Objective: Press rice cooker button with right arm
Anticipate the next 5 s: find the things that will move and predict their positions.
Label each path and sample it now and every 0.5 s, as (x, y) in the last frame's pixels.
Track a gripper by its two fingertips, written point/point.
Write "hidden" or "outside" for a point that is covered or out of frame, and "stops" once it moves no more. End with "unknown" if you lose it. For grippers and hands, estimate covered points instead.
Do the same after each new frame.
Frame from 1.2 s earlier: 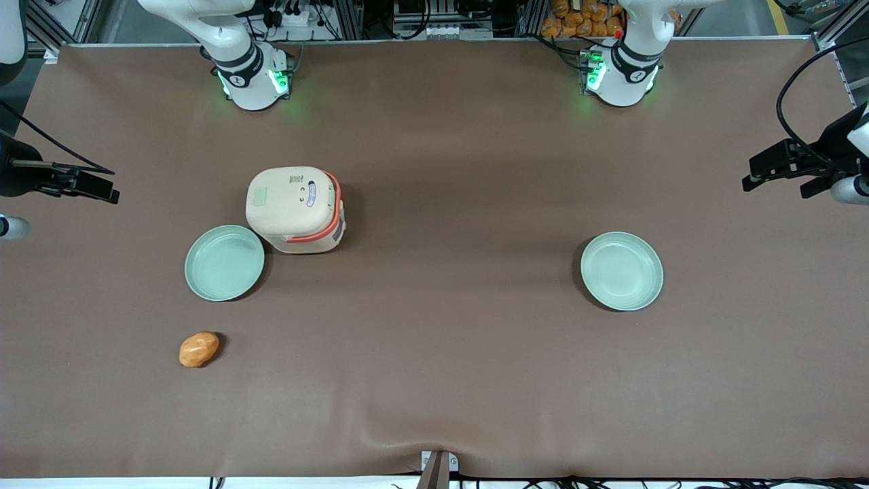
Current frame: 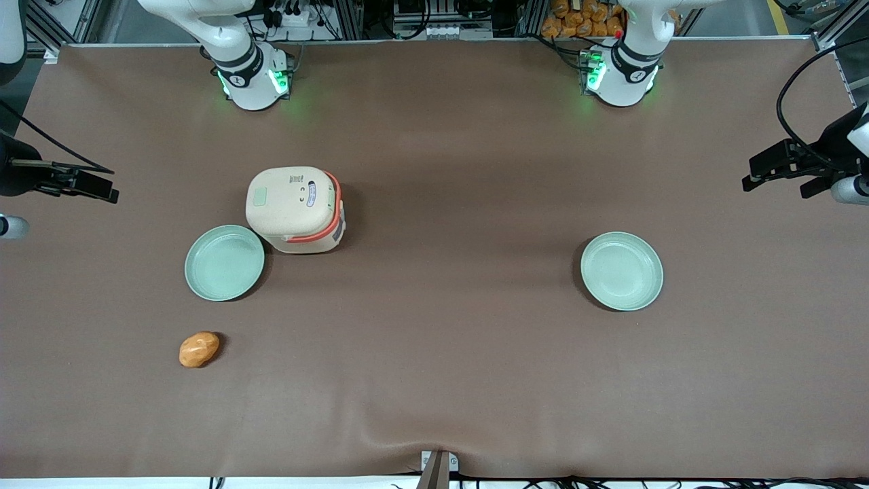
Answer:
white rice cooker lid: (291, 201) (291, 201) (291, 201) (291, 201) (291, 201) (291, 201) (291, 201) (291, 201) (290, 198) (288, 190) (303, 179)
gripper: (65, 192)/(117, 198) (66, 192)/(117, 198) (117, 190)/(169, 190) (186, 197)/(220, 194) (228, 196)/(237, 195) (249, 194)/(249, 194) (255, 191)/(256, 191) (260, 192)/(260, 192) (261, 193)/(262, 193) (246, 197)/(259, 195) (220, 197)/(258, 190)

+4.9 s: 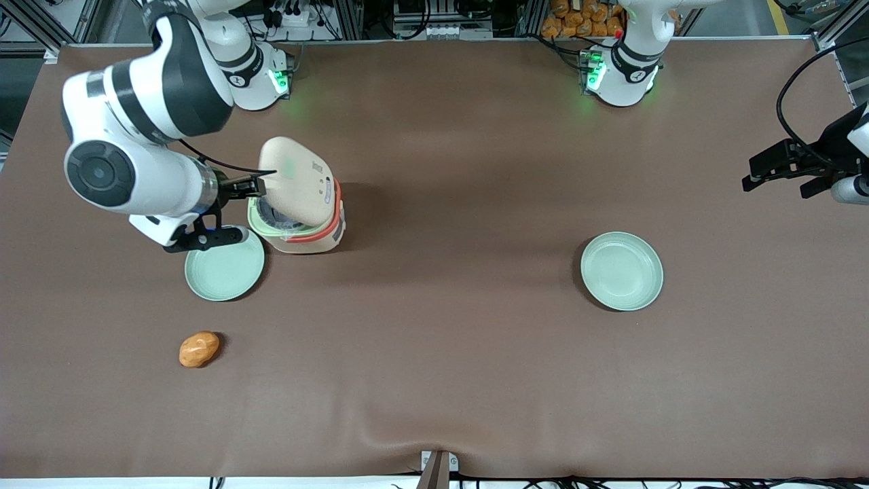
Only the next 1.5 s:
gripper: (223, 197)/(258, 191) (207, 196)/(255, 187) (151, 188)/(204, 181) (79, 165)/(132, 166)

